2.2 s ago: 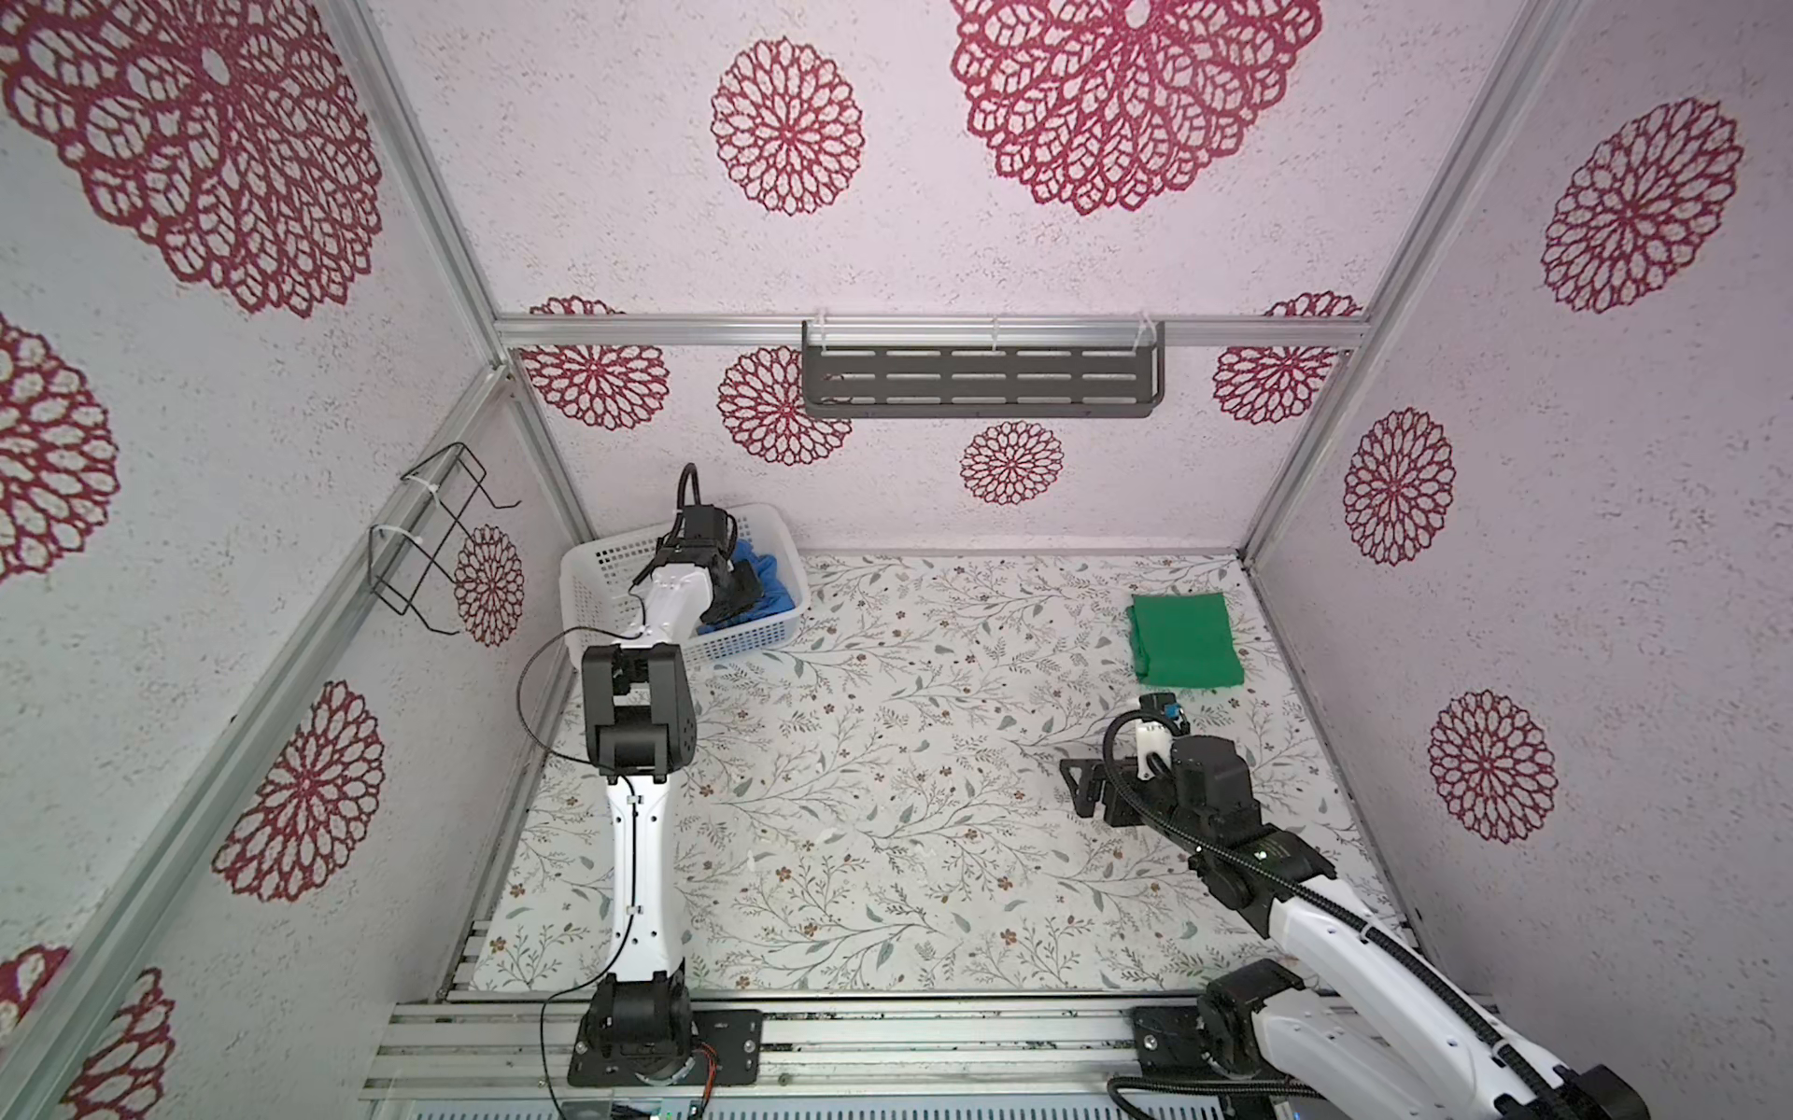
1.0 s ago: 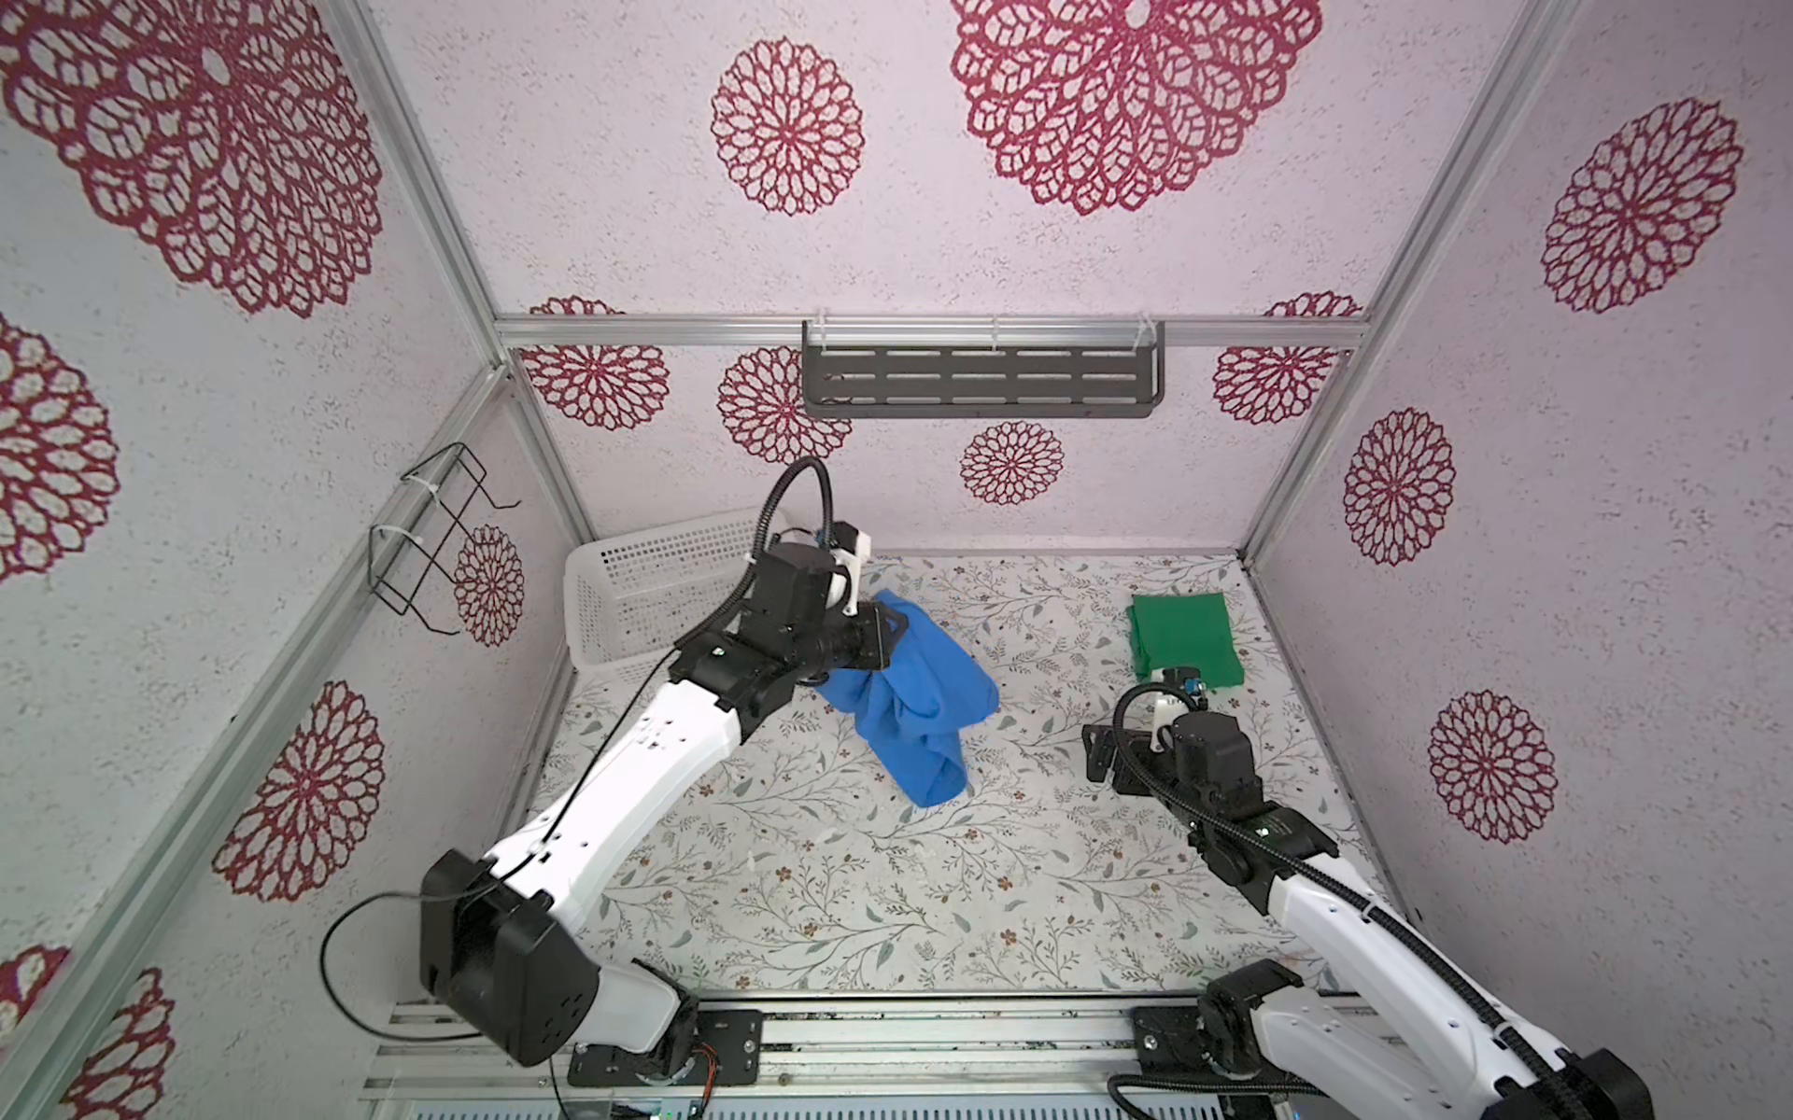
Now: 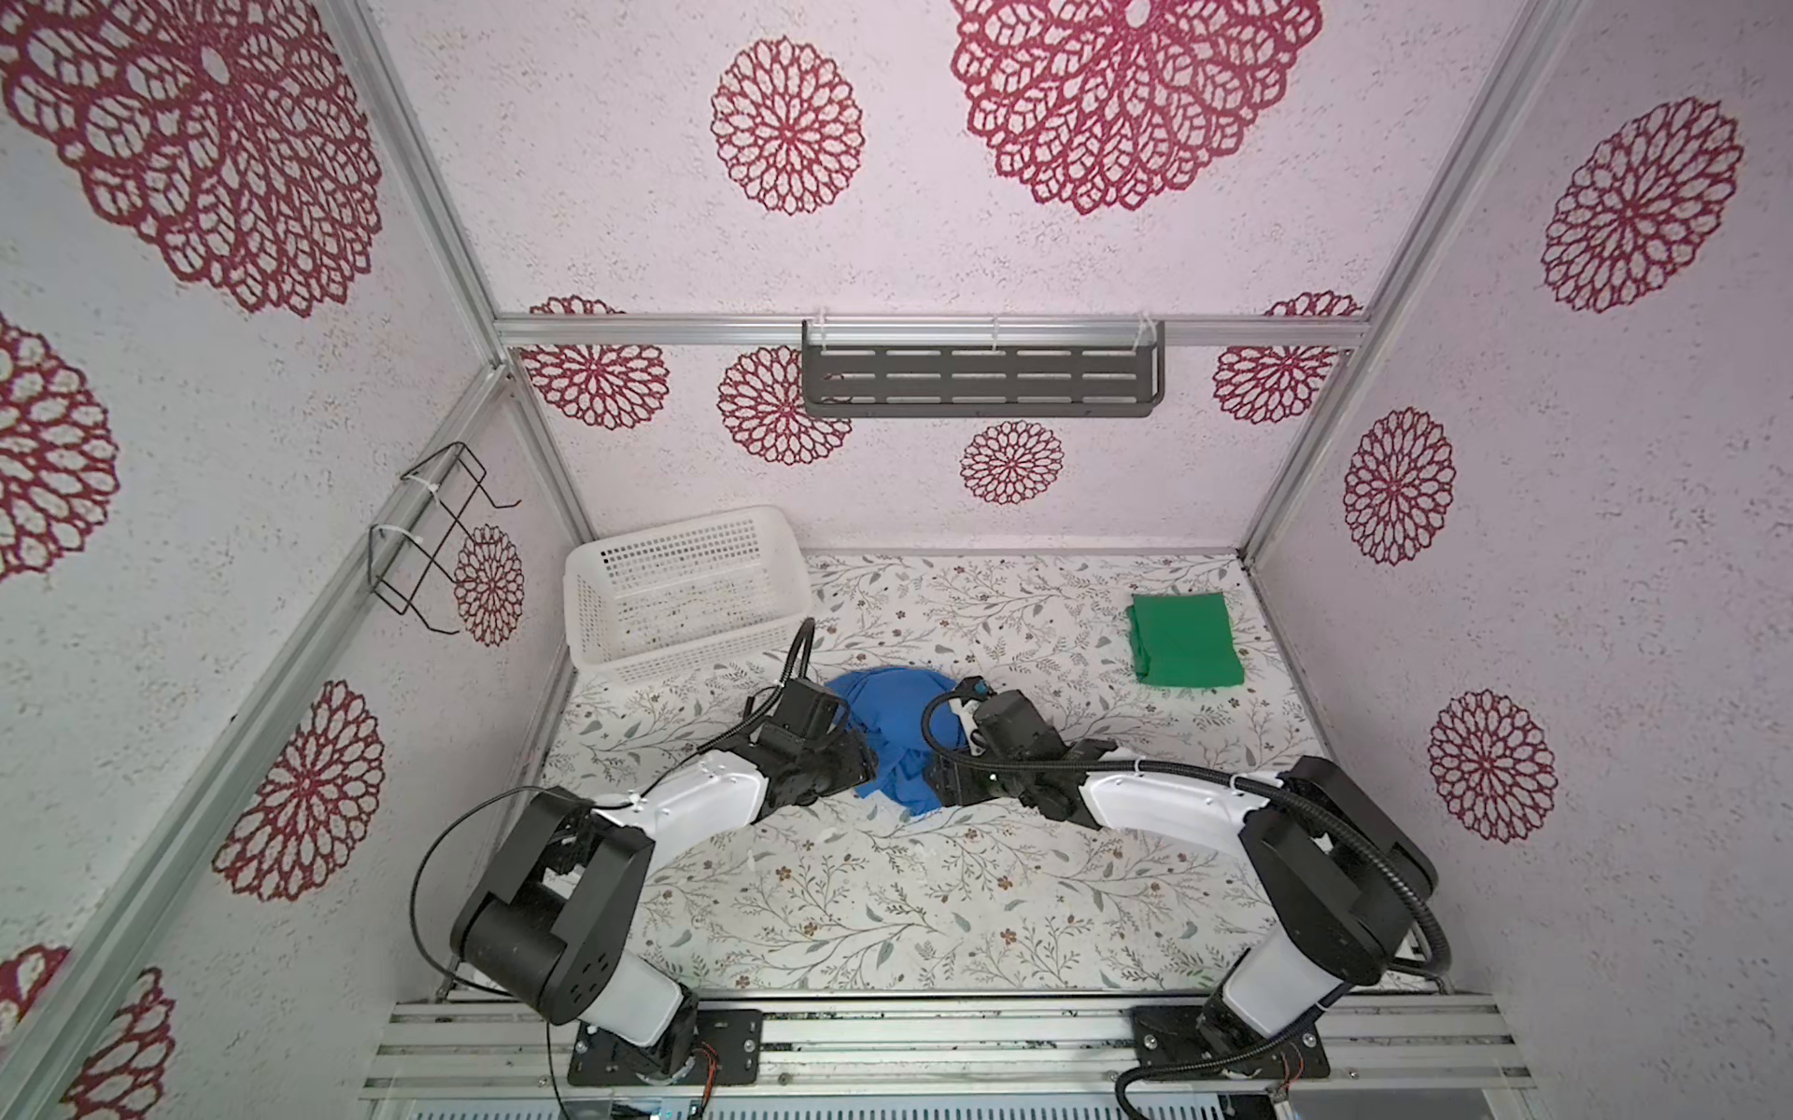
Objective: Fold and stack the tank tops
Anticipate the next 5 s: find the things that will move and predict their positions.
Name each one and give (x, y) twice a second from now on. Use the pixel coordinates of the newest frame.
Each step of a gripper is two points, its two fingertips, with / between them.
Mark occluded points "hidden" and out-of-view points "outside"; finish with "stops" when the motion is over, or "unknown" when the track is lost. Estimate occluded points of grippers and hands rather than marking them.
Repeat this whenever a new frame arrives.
blue tank top: (899, 734) (916, 734) (932, 727) (956, 732) (948, 736) (913, 745) (931, 751) (934, 757) (928, 763) stops
robot's left gripper: (836, 776)/(877, 760) (879, 747)/(881, 746) (831, 669)/(833, 669) (821, 731)/(823, 730) (846, 752)/(848, 750) (793, 773)/(795, 771) (795, 805)/(797, 803) (832, 849)/(836, 846) (826, 852)/(836, 844) (802, 864)/(830, 843) (781, 852)/(820, 832)
robot's right gripper: (926, 773)/(969, 763) (952, 728)/(955, 727) (1063, 625)/(1066, 625) (1107, 640)/(1108, 640) (1055, 577)/(1092, 574) (950, 782)/(980, 775) (991, 741)/(996, 740) (1030, 753)/(1054, 746) (958, 831)/(982, 824) (969, 840)/(975, 839) (1018, 800)/(1020, 800)

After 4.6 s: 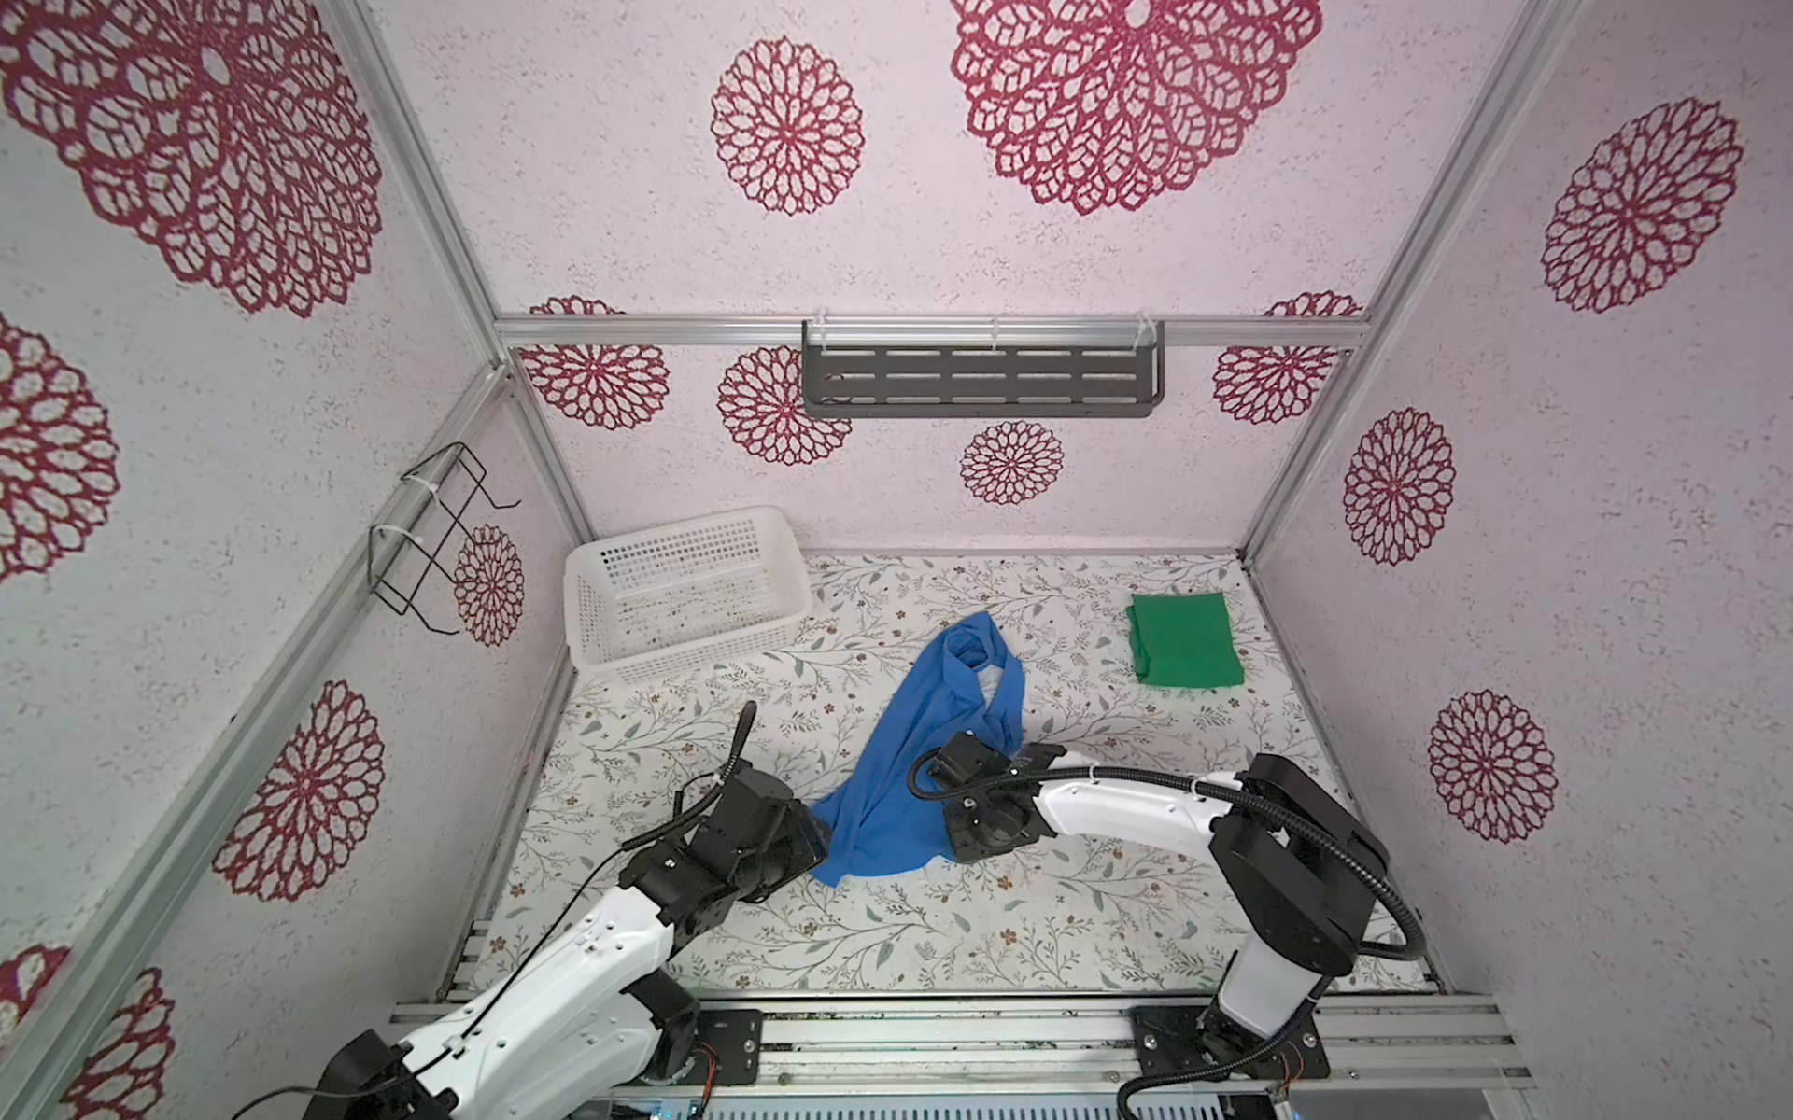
blue tank top: (924, 767) (933, 776) (963, 785) (976, 787) (989, 778) (997, 771) (983, 778) (987, 750) (991, 722) (953, 642) (959, 686)
robot's left gripper: (797, 852)/(829, 831) (783, 857)/(822, 837) (811, 870)/(845, 855) (868, 890)/(877, 886) (869, 836)/(871, 836) (945, 842)/(977, 853) (888, 849)/(926, 856) (864, 892)/(888, 887) (917, 813)/(919, 812) (811, 556)/(813, 555) (749, 548)/(752, 548)
robot's right gripper: (973, 839)/(976, 838) (1040, 796)/(1042, 796) (1095, 816)/(1097, 817) (1089, 813)/(1091, 813) (1125, 809)/(1127, 809) (1117, 810)/(1118, 811) (1112, 811)/(1113, 811) (1112, 811)/(1113, 811) (1108, 746)/(1109, 747) (1161, 566)/(1162, 566) (1165, 534)/(1166, 534)

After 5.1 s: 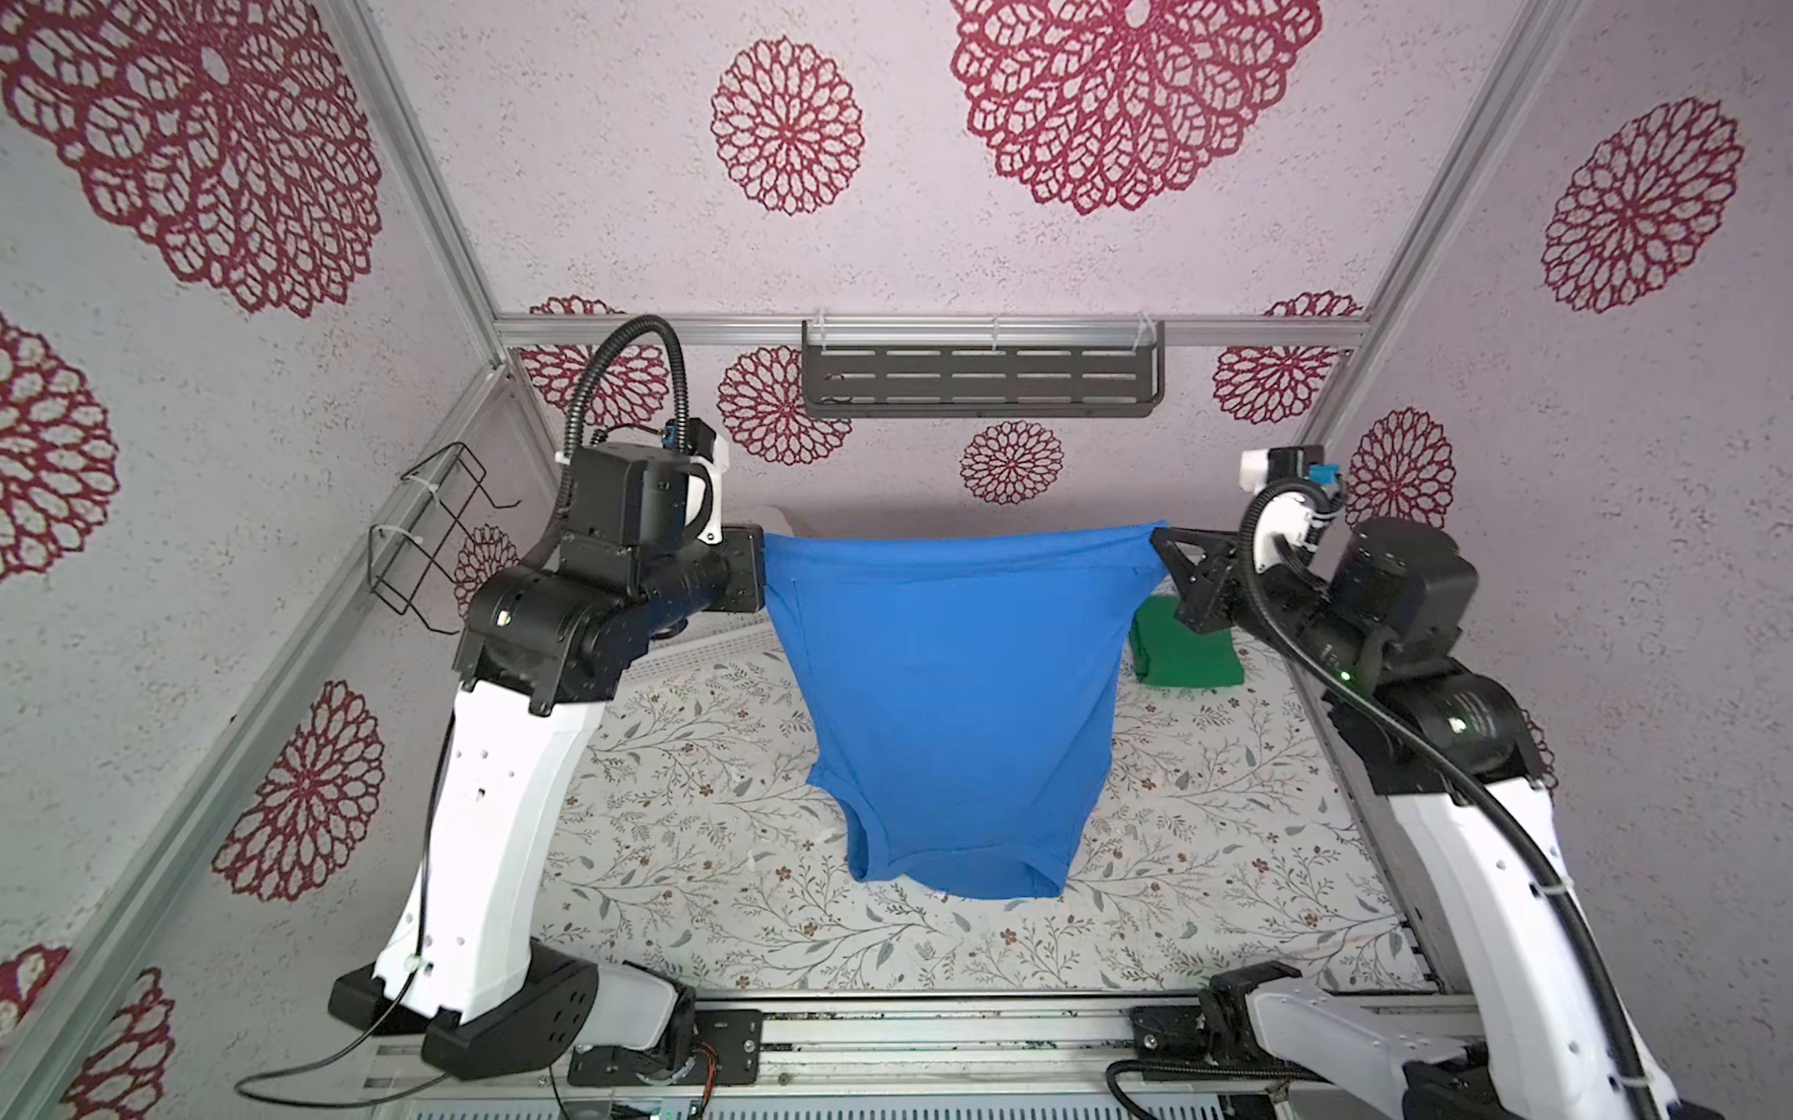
blue tank top: (961, 694) (919, 560) (937, 649) (953, 724) (961, 756) (961, 758) (964, 761) (978, 768) (992, 773) stops
robot's left gripper: (751, 548)/(753, 548) (805, 431)/(808, 431) (817, 519)/(819, 519) (858, 871)/(860, 871) (826, 868)/(871, 865) (817, 900)/(847, 891) (821, 888)/(850, 880) (813, 890)/(845, 883) (857, 769)/(886, 765) (912, 731)/(930, 730) (900, 815)/(917, 812)
robot's right gripper: (1154, 533)/(1155, 533) (1090, 435)/(1092, 434) (1109, 544)/(1110, 544) (1090, 805)/(1092, 805) (1115, 813)/(1138, 824) (1103, 833)/(1125, 837) (1114, 845)/(1121, 847) (1174, 820)/(1176, 821) (1140, 763)/(1167, 771) (1066, 821)/(1082, 823) (1076, 766)/(1091, 767)

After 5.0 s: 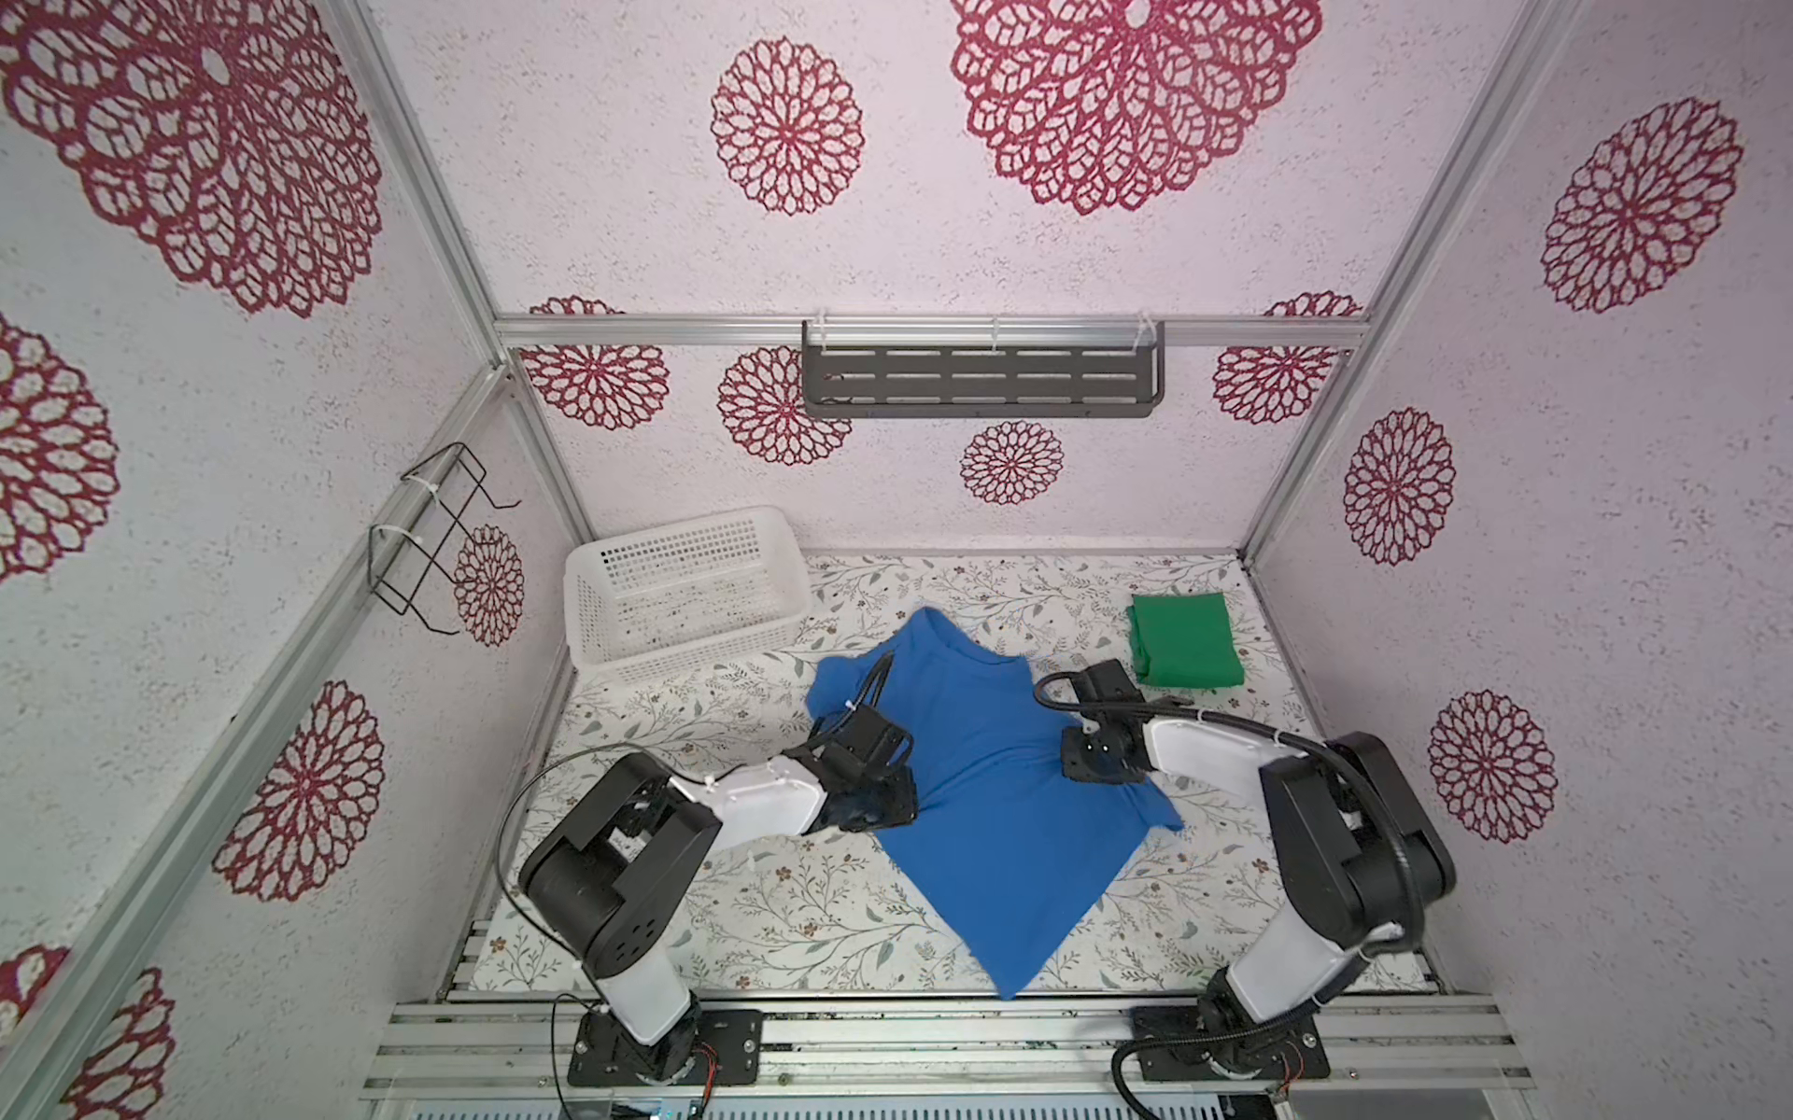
blue tank top: (992, 784) (972, 778) (969, 778) (969, 778) (968, 779) (961, 784) (958, 787) (934, 796) (904, 805) (913, 787) (914, 787)
robot's left gripper: (900, 815)/(917, 812) (852, 788)/(881, 778) (773, 851)/(791, 841) (807, 826)/(814, 823) (778, 845)/(782, 842) (763, 781)/(782, 771) (818, 734)/(833, 728) (745, 811)/(759, 801) (714, 775)/(726, 765) (713, 714)/(726, 706) (752, 720)/(769, 713)
robot's right gripper: (1076, 766)/(1091, 767) (1049, 695)/(1070, 693) (1081, 794)/(1102, 796) (1109, 861)/(1121, 863) (1126, 860)/(1140, 864) (1113, 741)/(1165, 746) (1048, 750)/(1064, 750) (989, 757)/(1003, 756) (968, 752)/(985, 752) (1021, 753)/(1043, 757) (1031, 677)/(1044, 677)

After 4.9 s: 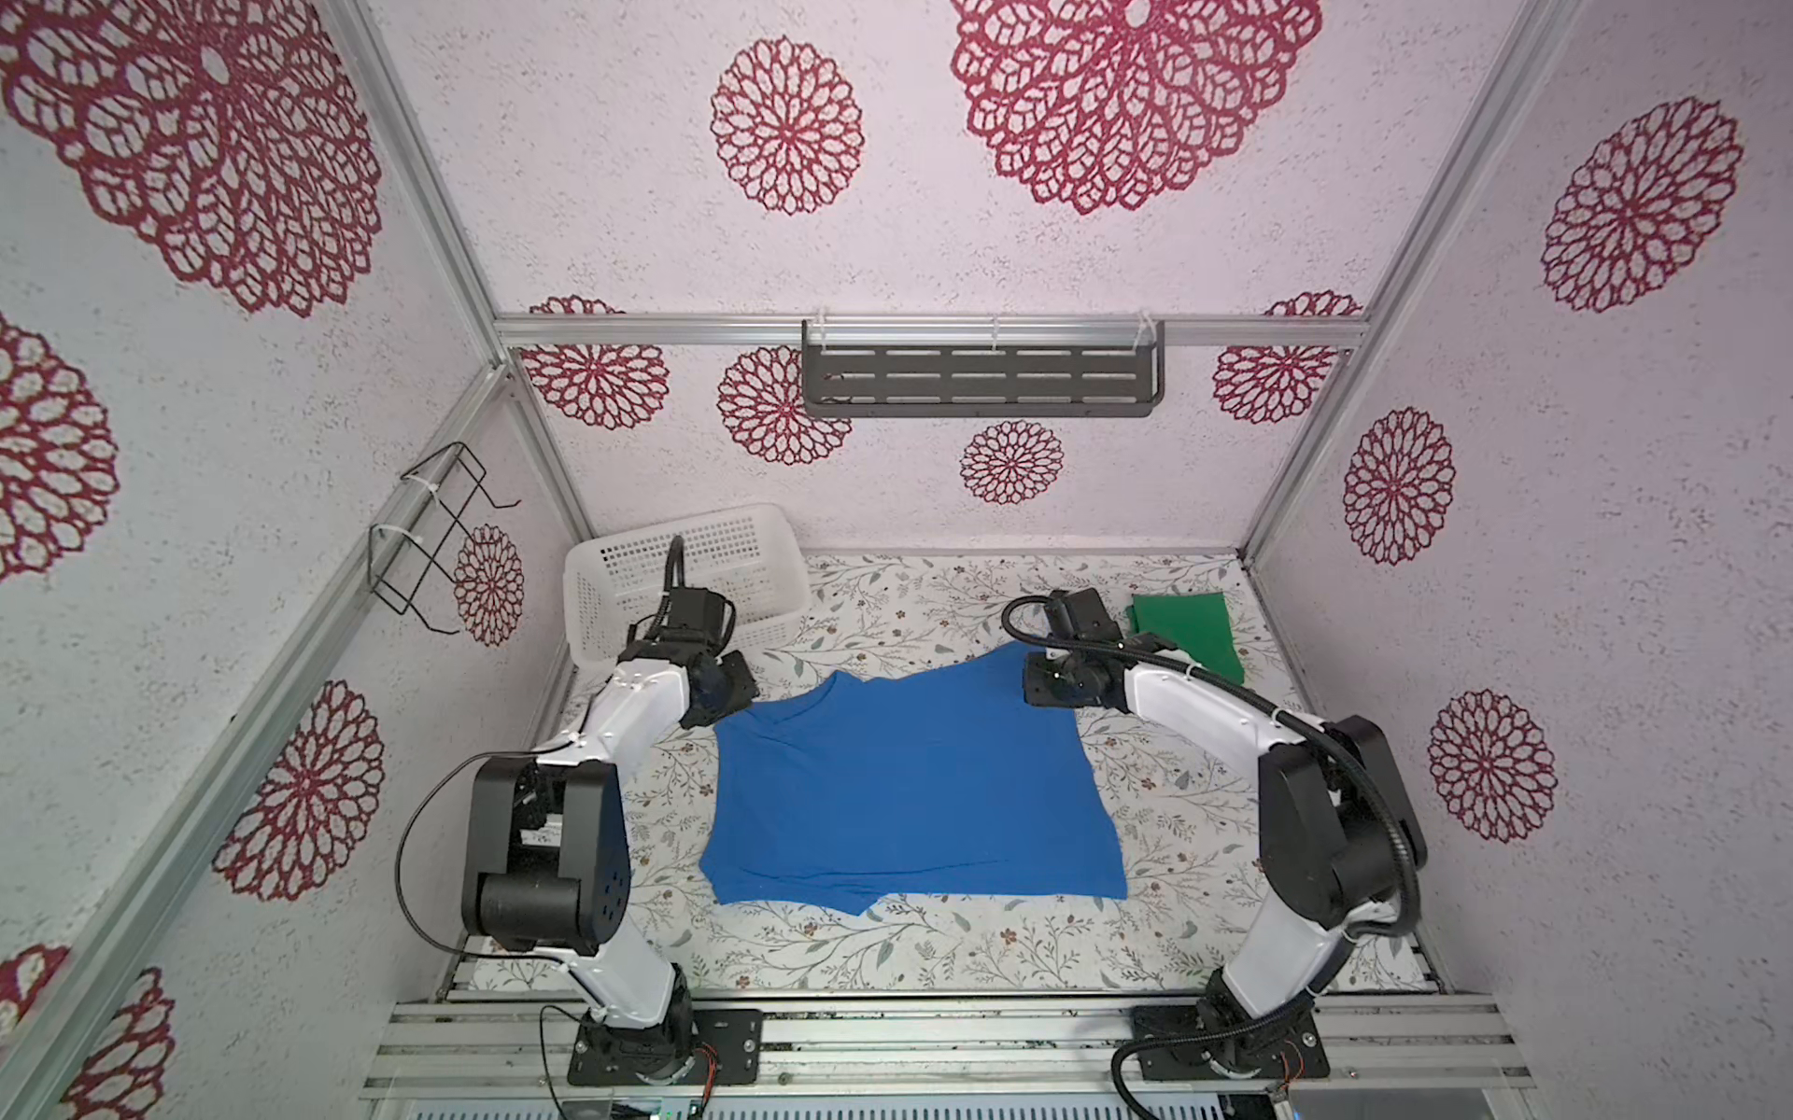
robot's left gripper: (726, 704)/(743, 696) (772, 771)/(786, 764) (781, 717)/(794, 713) (756, 693)/(790, 683) (834, 904)/(866, 893) (843, 874)/(872, 864) (853, 876)/(879, 866) (837, 885)/(868, 874) (843, 886)/(866, 879) (845, 879)/(847, 878) (821, 874)/(824, 873)
robot's right gripper: (1030, 684)/(1046, 685) (1026, 674)/(1033, 675) (1087, 676)/(1096, 679) (1113, 712)/(1139, 717) (1106, 815)/(1133, 819) (1111, 850)/(1139, 856) (1100, 855)/(1131, 863) (1099, 883)/(1131, 893) (1087, 893)/(1114, 902) (1101, 895)/(1103, 895) (1109, 875)/(1111, 876)

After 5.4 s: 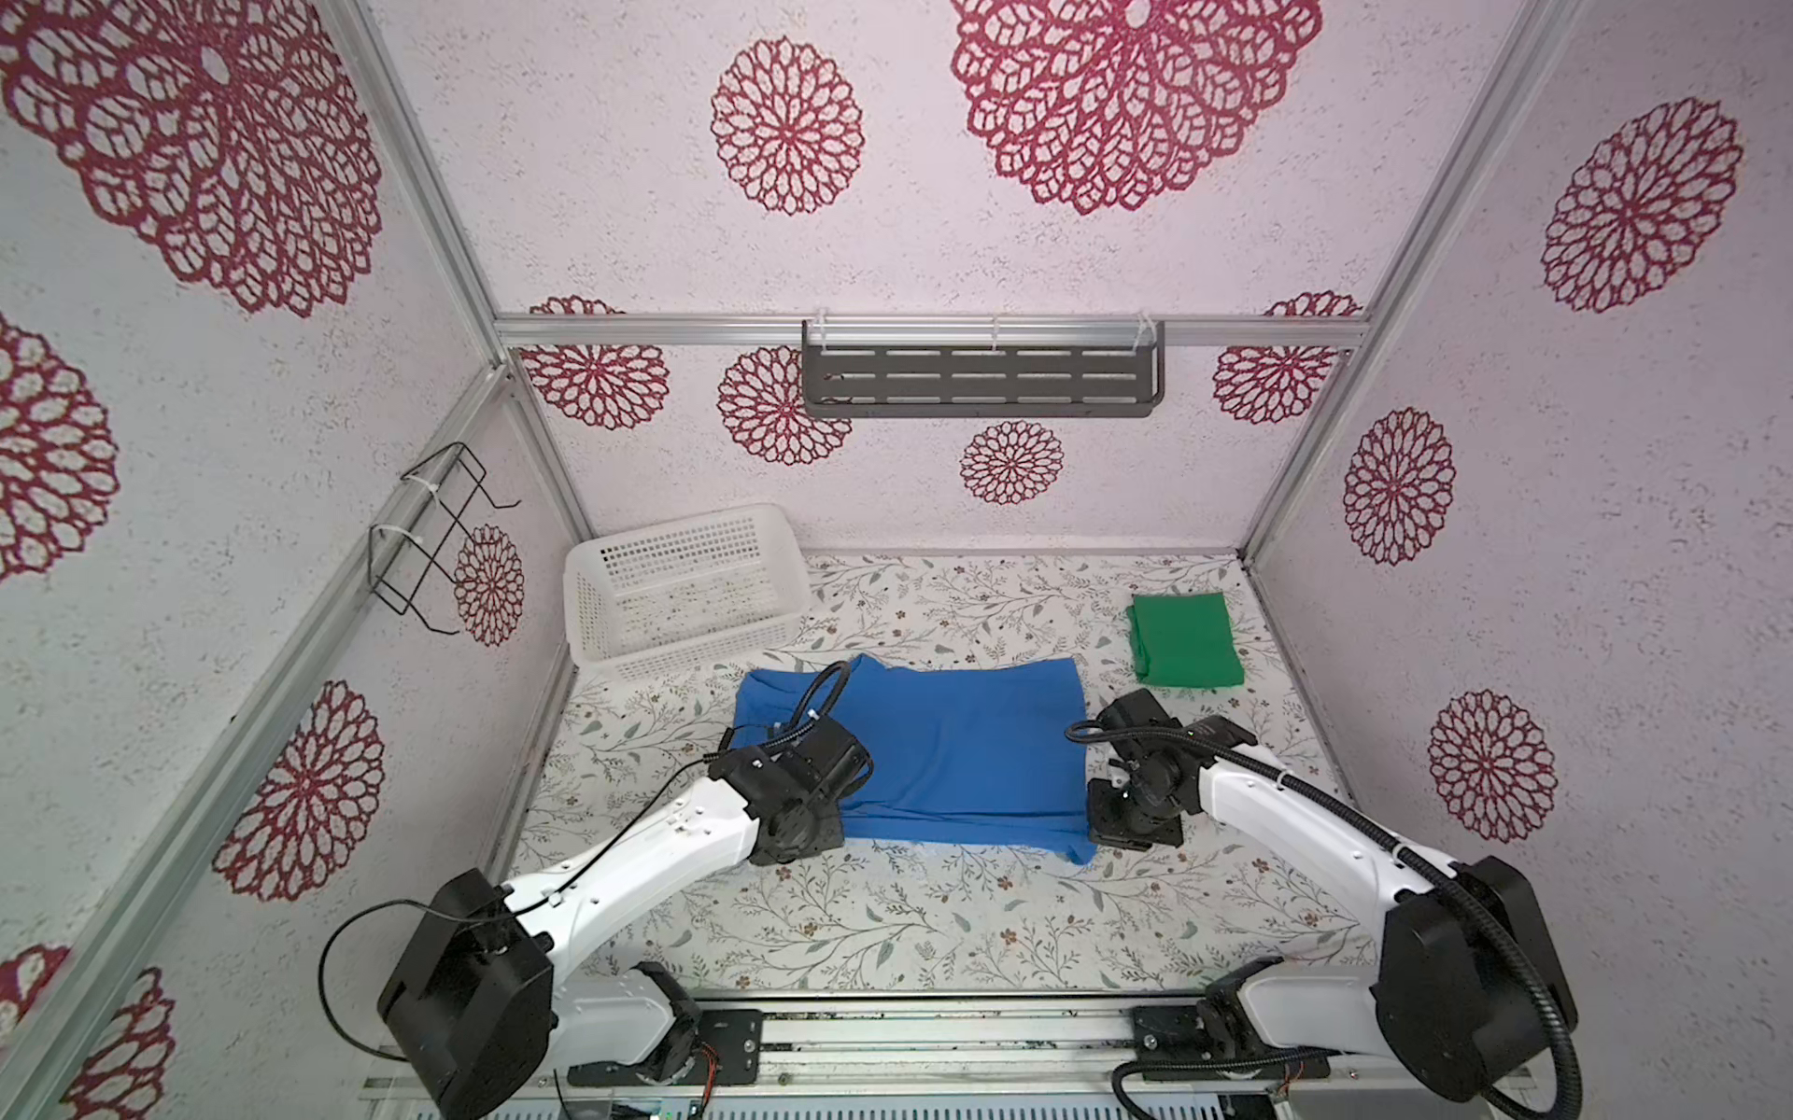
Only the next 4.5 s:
robot's left gripper: (802, 837)/(805, 836) (817, 789)/(820, 789) (799, 734)/(824, 736) (769, 801)/(799, 798) (758, 814)/(783, 808) (759, 808)/(782, 804) (747, 775)/(788, 766) (701, 832)/(735, 821) (758, 770)/(786, 760) (816, 758)/(841, 751)
robot's right gripper: (1103, 839)/(1105, 840) (1100, 785)/(1102, 786) (1084, 725)/(1107, 724) (1042, 790)/(1092, 786) (1079, 804)/(1131, 802) (1130, 798)/(1185, 801) (1064, 778)/(1108, 778) (1063, 729)/(1081, 728) (1057, 742)/(1069, 741) (1065, 739)/(1066, 739)

